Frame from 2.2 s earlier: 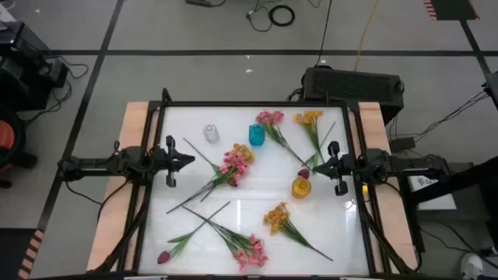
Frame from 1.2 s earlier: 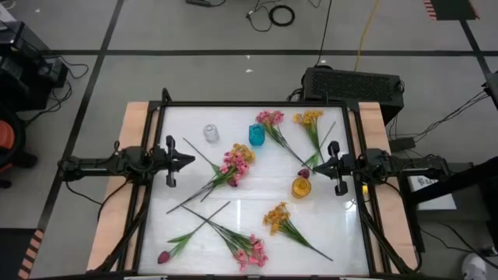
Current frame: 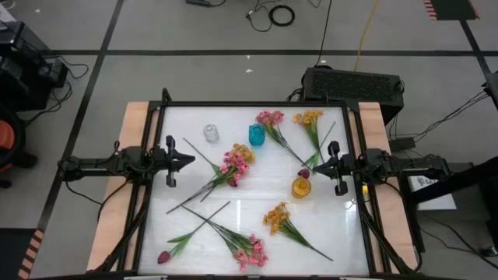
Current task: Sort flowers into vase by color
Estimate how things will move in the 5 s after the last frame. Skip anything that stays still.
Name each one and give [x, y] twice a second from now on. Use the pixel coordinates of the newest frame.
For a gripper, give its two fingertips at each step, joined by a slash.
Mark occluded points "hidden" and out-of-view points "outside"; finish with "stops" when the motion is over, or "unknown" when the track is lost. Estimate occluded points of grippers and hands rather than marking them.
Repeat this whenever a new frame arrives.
robot's left gripper: [195, 158]/[195, 160] [195, 158]/[195, 160] [195, 158]/[195, 160] [195, 158]/[195, 160] [195, 158]/[195, 160] [195, 158]/[195, 160] [195, 158]/[195, 160] [195, 156]/[195, 158] [185, 137]/[185, 138] [214, 141]/[214, 142] [229, 166]/[229, 167]
robot's right gripper: [312, 170]/[312, 170] [312, 170]/[312, 170] [312, 170]/[312, 170] [313, 170]/[313, 170] [313, 169]/[313, 169] [324, 136]/[324, 136] [286, 142]/[286, 142] [273, 154]/[273, 154] [274, 150]/[274, 150] stops

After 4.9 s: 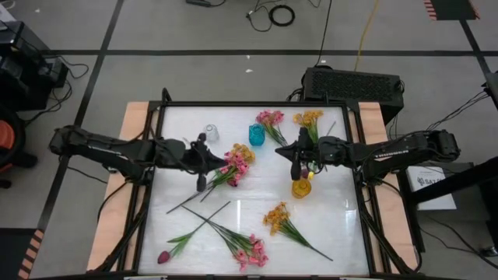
pink flower bunch: [278, 133] [278, 133] [278, 133] [278, 133] [278, 133] [279, 131] [279, 111] [273, 109] [265, 111] [258, 114] [256, 116]
robot's left gripper: [228, 163]/[228, 164] [228, 174]/[228, 175] [224, 174]/[224, 174] [224, 170]/[224, 170] [224, 169]/[224, 169] [224, 169]/[224, 169] [224, 169]/[224, 169] [233, 164]/[233, 165] [247, 159]/[249, 169] [253, 157]/[256, 168] [255, 161]/[257, 174]
robot's right gripper: [275, 150]/[275, 150] [281, 145]/[281, 144] [286, 147]/[289, 144] [284, 144]/[289, 138] [282, 148]/[289, 140] [285, 146]/[287, 144] [285, 132]/[286, 131] [286, 111]/[286, 111] [262, 137]/[262, 137] [251, 142]/[251, 142] [250, 143]/[250, 143]

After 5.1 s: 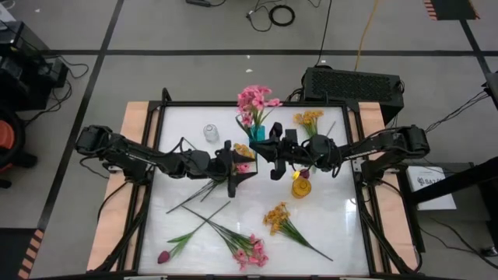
robot's left gripper: [255, 161]/[257, 173] [256, 157]/[258, 168] [261, 156]/[263, 166] [262, 163]/[262, 165] [260, 164]/[260, 165] [256, 166]/[256, 167] [255, 165]/[256, 168] [243, 156]/[246, 165] [241, 133]/[245, 145] [256, 131]/[259, 145] [258, 137]/[258, 142]

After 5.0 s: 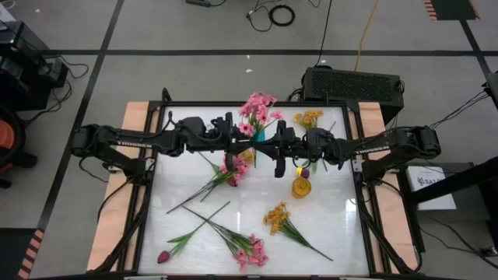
pink flower bunch: [257, 120] [249, 107] [238, 79] [243, 78] [242, 84] [241, 90] [241, 94] [241, 97] [242, 95] stops
robot's left gripper: [258, 137]/[258, 142] [254, 126]/[254, 128] [248, 98]/[248, 99] [252, 94]/[253, 95] [252, 100]/[253, 102] [249, 101]/[253, 109] [243, 103]/[249, 113] [230, 110]/[235, 121] [223, 114]/[227, 122] [215, 159]/[217, 166] [198, 180]/[202, 188]
robot's right gripper: [253, 145]/[253, 144] [261, 138]/[263, 133] [278, 134]/[281, 127] [278, 134]/[281, 127] [278, 134]/[281, 127] [278, 134]/[281, 127] [278, 136]/[281, 128] stops

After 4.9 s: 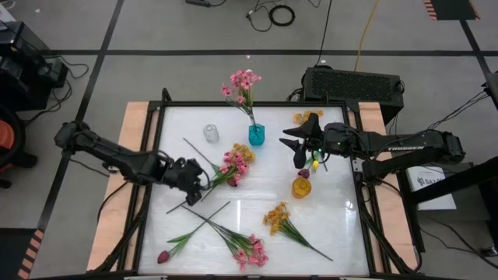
pink flower bunch: [223, 175] [222, 174] [222, 174] [219, 164] [218, 145] [236, 142] [253, 153] [264, 156] [266, 151] [264, 146] [277, 126]
robot's left gripper: [200, 180]/[203, 187] [201, 180]/[207, 192] [203, 184]/[207, 191] [202, 181]/[202, 182] [200, 160]/[200, 161] [220, 158]/[220, 160] [239, 173]/[239, 174] [246, 171]/[246, 173] [251, 167]/[252, 169] [250, 167]/[251, 171] [235, 160]/[238, 175]
robot's right gripper: [279, 139]/[282, 132] [279, 139]/[282, 132] [279, 139]/[282, 132] [279, 139]/[282, 132] [279, 138]/[282, 131] [263, 149]/[264, 141] [258, 172]/[254, 154] [256, 174]/[252, 155] [250, 170]/[248, 155] [249, 159]/[248, 159] [257, 141]/[257, 141]

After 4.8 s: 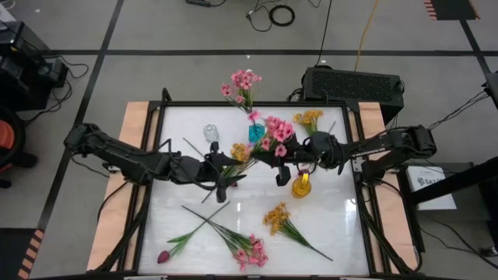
pink flower bunch: [265, 142] [295, 100] [290, 78] [280, 81] [276, 84] [268, 90] [268, 91] [274, 89] [275, 92] [277, 92] [279, 93]
robot's left gripper: [244, 163]/[246, 176] [224, 160]/[226, 175] [221, 161]/[224, 176] [219, 163]/[222, 177] [219, 164]/[221, 178] [219, 164]/[221, 178] [219, 164]/[221, 178] [219, 164]/[221, 178] [219, 166]/[221, 180] [218, 169]/[220, 183] [216, 175]/[218, 190]
robot's right gripper: [251, 152]/[251, 152] [274, 111]/[274, 111] [276, 87]/[276, 87] [267, 91]/[267, 91] [263, 96]/[264, 96] [256, 101]/[257, 100] [261, 94]/[267, 88] [263, 100]/[271, 90] [262, 112]/[271, 100] [278, 122]/[288, 110] [299, 126]/[310, 115]

